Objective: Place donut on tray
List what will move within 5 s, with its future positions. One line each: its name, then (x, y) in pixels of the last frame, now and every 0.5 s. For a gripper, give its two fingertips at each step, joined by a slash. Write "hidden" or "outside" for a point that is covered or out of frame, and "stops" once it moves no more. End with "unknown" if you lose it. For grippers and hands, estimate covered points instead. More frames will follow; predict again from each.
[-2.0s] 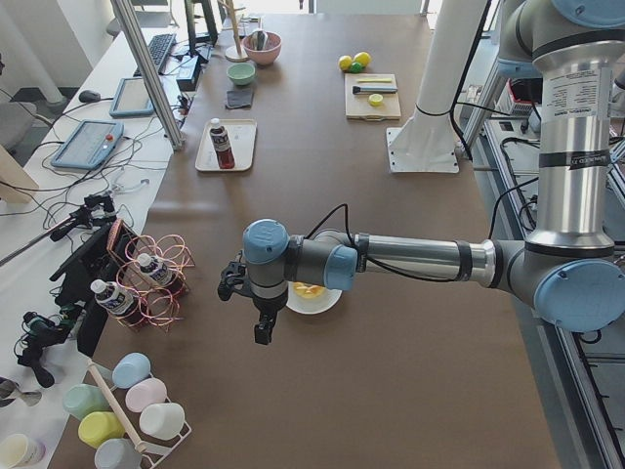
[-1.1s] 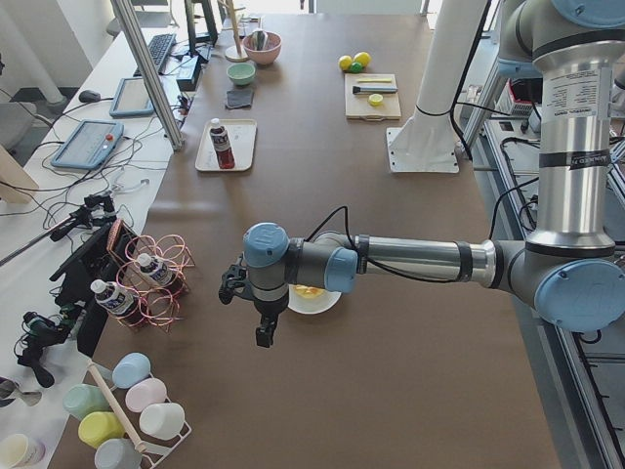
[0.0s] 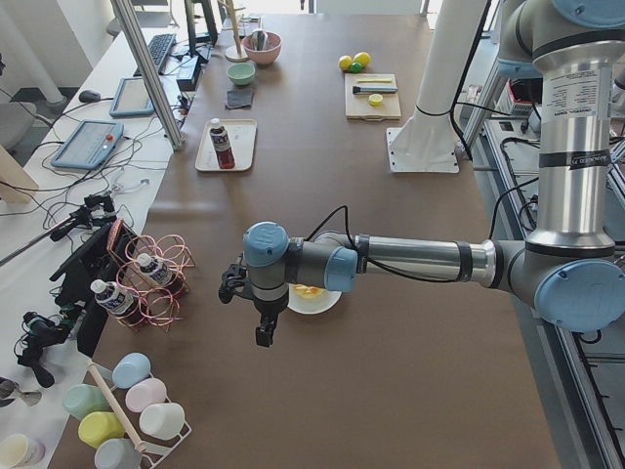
robot's left gripper: (268, 342)/(279, 310) (264, 324)/(277, 293) (258, 310)/(273, 280) (262, 304)/(273, 275) (277, 318)/(285, 290) (283, 302)/(289, 274) (266, 301)/(272, 271) (252, 316)/(261, 285) (261, 320)/(270, 289) (278, 309)/(283, 279) (306, 317)/(311, 287)
robot's right gripper: (300, 11)/(299, 3) (300, 12)/(299, 3) (298, 11)/(297, 3) (294, 14)/(293, 6) (293, 22)/(292, 14) (291, 23)/(290, 15) (300, 21)/(299, 14) (309, 13)/(308, 5) (311, 15)/(310, 7) stops

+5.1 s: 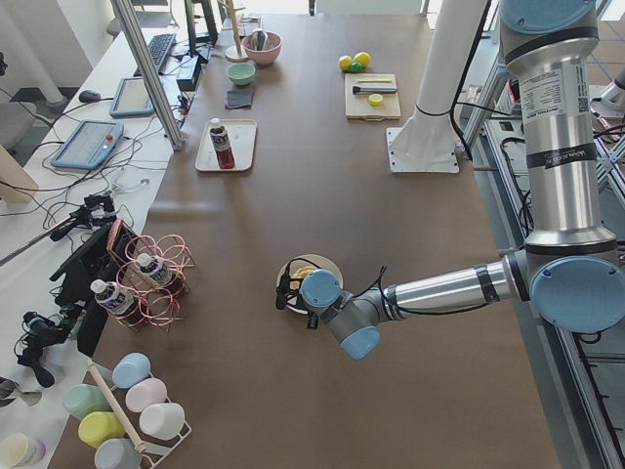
yellow glazed donut: (309, 283) (309, 283) (309, 282) (310, 280) (308, 262) (301, 215) (296, 180) (290, 145) (288, 120) (294, 114) (300, 108)
round white plate: (310, 284) (310, 284) (310, 283) (311, 282) (309, 265) (301, 215) (296, 179) (291, 143) (289, 117) (295, 111) (301, 106)
robot's left gripper: (311, 320)/(316, 291) (314, 325)/(319, 300) (305, 325)/(309, 303) (305, 316)/(305, 315) (310, 294)/(310, 293) (291, 239)/(292, 238) (275, 195)/(275, 194) (279, 158)/(279, 157) (297, 134)/(297, 133) (308, 128)/(308, 128) (309, 125)/(309, 124)
robot's right gripper: (310, 17)/(310, 11) (309, 17)/(309, 10) (309, 17)/(308, 11) (309, 17)/(308, 11) (308, 17)/(308, 11) (305, 14)/(305, 8) (297, 26)/(295, 20) (288, 32)/(287, 27) (284, 41)/(283, 35) (286, 65)/(286, 60) (297, 78)/(295, 73)

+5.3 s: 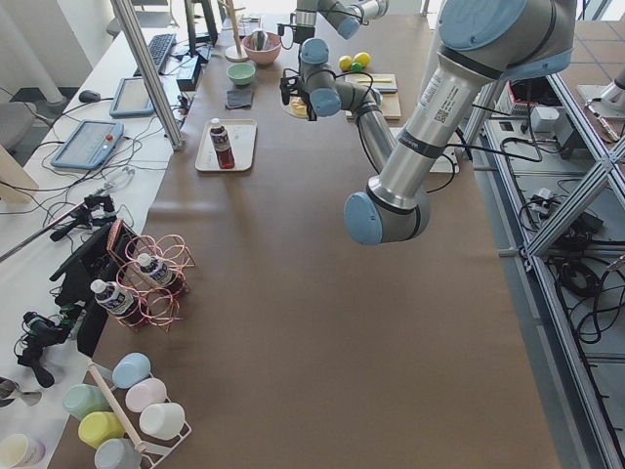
yellow glazed donut: (303, 105) (302, 100) (302, 100) (301, 100) (301, 100) (300, 99) (295, 96) (292, 96) (289, 99) (278, 110) (255, 116)
round white plate: (304, 103) (303, 98) (302, 97) (301, 97) (301, 97) (300, 96) (295, 93) (293, 93) (291, 96) (282, 108) (259, 113)
robot's left gripper: (309, 121)/(309, 120) (310, 116)/(310, 115) (308, 116)/(308, 116) (307, 115)/(307, 114) (307, 115)/(307, 114) (306, 114)/(306, 111) (307, 118)/(305, 101) (308, 120)/(304, 98) (306, 119)/(303, 98) (296, 127)/(291, 104) (282, 144)/(279, 120)
robot's right gripper: (299, 81)/(298, 77) (300, 82)/(300, 78) (299, 81)/(299, 79) (298, 81)/(298, 80) (298, 81)/(298, 80) (298, 80)/(298, 80) (298, 79)/(298, 79) (295, 80)/(295, 80) (294, 83)/(294, 83) (280, 91)/(280, 91) (253, 99)/(253, 99)

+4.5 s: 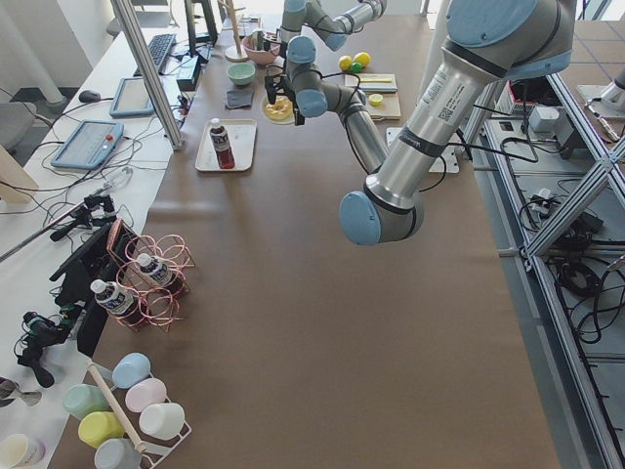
yellow glazed donut: (279, 109) (256, 115) (232, 121) (228, 129) (227, 136) stops
round white plate: (283, 107) (260, 113) (237, 119) (233, 126) (232, 134) stops
robot's left gripper: (296, 126)/(292, 104) (283, 142)/(280, 119) (270, 190)/(273, 164) (261, 234)/(267, 207) (256, 243)/(262, 215) (253, 245)/(259, 217) (244, 267)/(254, 236) (262, 329)/(270, 293) (270, 367)/(277, 328) (267, 373)/(274, 335) (263, 372)/(271, 334)
robot's right gripper: (281, 91)/(281, 90) (254, 99)/(254, 99) (237, 102)/(237, 102) (234, 112)/(234, 112) (233, 118)/(233, 118) (232, 92)/(235, 83) (265, 45)/(265, 32) (295, 17)/(293, 5) (307, 14)/(306, 4) (311, 7)/(312, 0) (306, 1)/outside

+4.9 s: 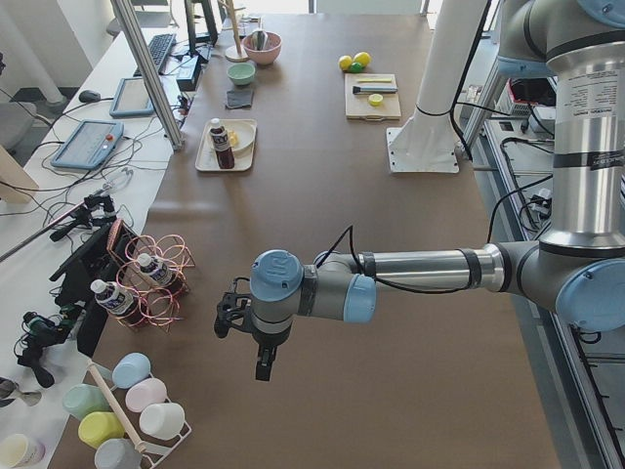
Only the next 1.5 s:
robot's left gripper: (265, 373)/(273, 335) (258, 358)/(267, 321) (269, 328)/(275, 292) (271, 328)/(276, 292)

